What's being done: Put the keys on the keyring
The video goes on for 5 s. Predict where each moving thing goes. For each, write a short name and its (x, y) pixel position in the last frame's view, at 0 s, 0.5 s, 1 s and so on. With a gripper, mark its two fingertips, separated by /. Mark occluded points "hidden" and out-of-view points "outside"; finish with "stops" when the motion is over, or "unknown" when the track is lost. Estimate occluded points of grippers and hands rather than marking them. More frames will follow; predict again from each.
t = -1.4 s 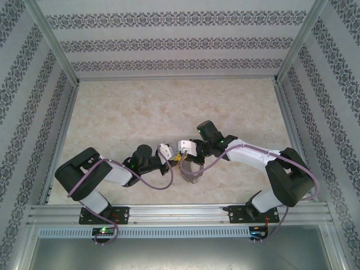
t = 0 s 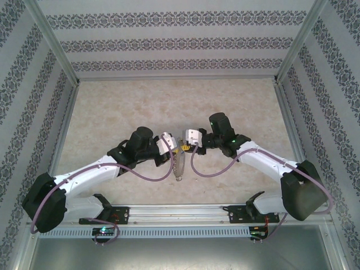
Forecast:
red-headed key: hidden hidden hidden hidden hidden hidden hidden (175, 147) (175, 157) (173, 151) (172, 146)
robot's left gripper: (177, 150)/(178, 150) (177, 150)/(178, 151) (177, 150)/(177, 150) (177, 150)/(177, 150) (178, 151)/(178, 151) (174, 144)/(177, 153) (172, 142)/(174, 150) (172, 144)/(175, 154) (171, 147)/(172, 149) (163, 146)/(166, 156) (167, 143)/(169, 149)
robot's right gripper: (181, 147)/(181, 141) (179, 156)/(179, 150) (178, 156)/(177, 151) (177, 154)/(177, 151) (177, 153)/(177, 153) (180, 146)/(180, 146) (181, 144)/(181, 144) (178, 148)/(178, 148) (177, 148)/(177, 148) stops

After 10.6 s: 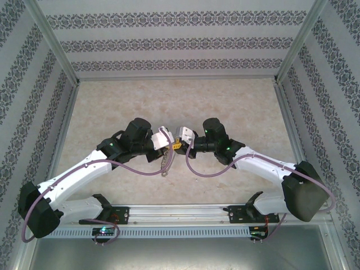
red-headed key: hidden (167, 152) hidden hidden (172, 140) hidden hidden hidden (165, 159) hidden hidden
robot's left gripper: (168, 146)/(168, 146) (169, 144)/(169, 145) (169, 144)/(169, 144) (167, 140)/(170, 148) (169, 142)/(170, 144) (170, 144)/(170, 145) (160, 136)/(162, 140) (166, 143)/(167, 146) (166, 143)/(167, 146) (166, 145)/(166, 145) (167, 147)/(167, 147)
robot's right gripper: (171, 147)/(171, 144) (173, 147)/(173, 144) (172, 145)/(172, 145) (175, 141)/(175, 141) (174, 139)/(174, 139) (171, 142)/(171, 142) (170, 143)/(170, 143) (170, 144)/(170, 144) (169, 145)/(169, 145) stops

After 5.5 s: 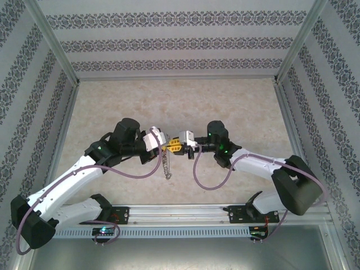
metal disc with keyrings: (166, 156) (166, 156) (165, 155) (164, 153) (160, 152) (160, 154) (159, 157) (160, 158) (161, 158) (161, 155) (160, 153)
red-headed key: hidden hidden hidden hidden (158, 145) hidden hidden hidden (159, 159) (159, 148) hidden
robot's left gripper: (164, 147)/(165, 147) (163, 147)/(163, 147) (163, 148)/(163, 148) (161, 144)/(163, 151) (155, 141)/(158, 148) (159, 145)/(160, 146) (158, 149)/(158, 149) (158, 150)/(158, 150) (158, 150)/(158, 150) (157, 143)/(159, 151) (155, 132)/(158, 139)
robot's right gripper: (168, 148)/(168, 146) (170, 149)/(170, 144) (166, 149)/(166, 147) (165, 146)/(165, 146) (162, 144)/(162, 144) (162, 145)/(162, 145) (160, 149)/(160, 149) (160, 152)/(160, 150) (161, 153)/(161, 149) (162, 147)/(162, 147) (161, 142)/(161, 142)

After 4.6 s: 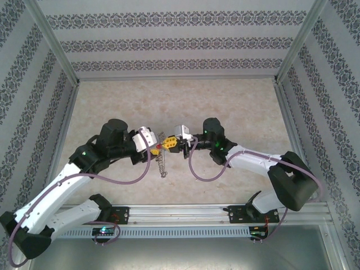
red-headed key: (159, 146) hidden hidden hidden (157, 143) (156, 143) (156, 144) (157, 144) (157, 149) (156, 156) (153, 157)
robot's left gripper: (154, 139)/(158, 151) (158, 134)/(160, 138) (160, 137)/(162, 143) (160, 144)/(160, 145) (158, 145)/(159, 149) (153, 142)/(155, 147) (154, 142)/(156, 147) (152, 136)/(155, 144) (158, 142)/(159, 146) (158, 144)/(159, 147) (157, 145)/(157, 145)

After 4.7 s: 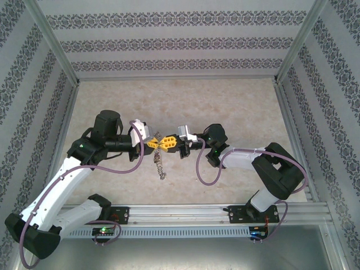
metal disc with keyrings: (159, 155) (158, 156) (156, 158) (156, 157) (156, 157) (155, 156) (154, 154) (152, 152) (152, 150) (153, 151) (156, 153)
red-headed key: (155, 159) (152, 156) (148, 154) (147, 157) (144, 154) hidden hidden hidden hidden hidden hidden
robot's left gripper: (158, 144)/(159, 147) (155, 147)/(155, 147) (154, 147)/(154, 148) (155, 150)/(155, 151) (154, 150)/(155, 151) (154, 146)/(155, 152) (153, 142)/(154, 146) (150, 138)/(152, 145) (149, 135)/(152, 143) (151, 143)/(151, 144) (150, 146)/(150, 147)
robot's right gripper: (159, 145)/(159, 145) (161, 150)/(160, 144) (158, 154)/(158, 148) (157, 151)/(157, 146) (157, 152)/(157, 148) (156, 147)/(156, 147) (156, 140)/(156, 140) (154, 139)/(154, 139) (154, 141)/(154, 141) (155, 147)/(155, 142) (157, 154)/(157, 147)

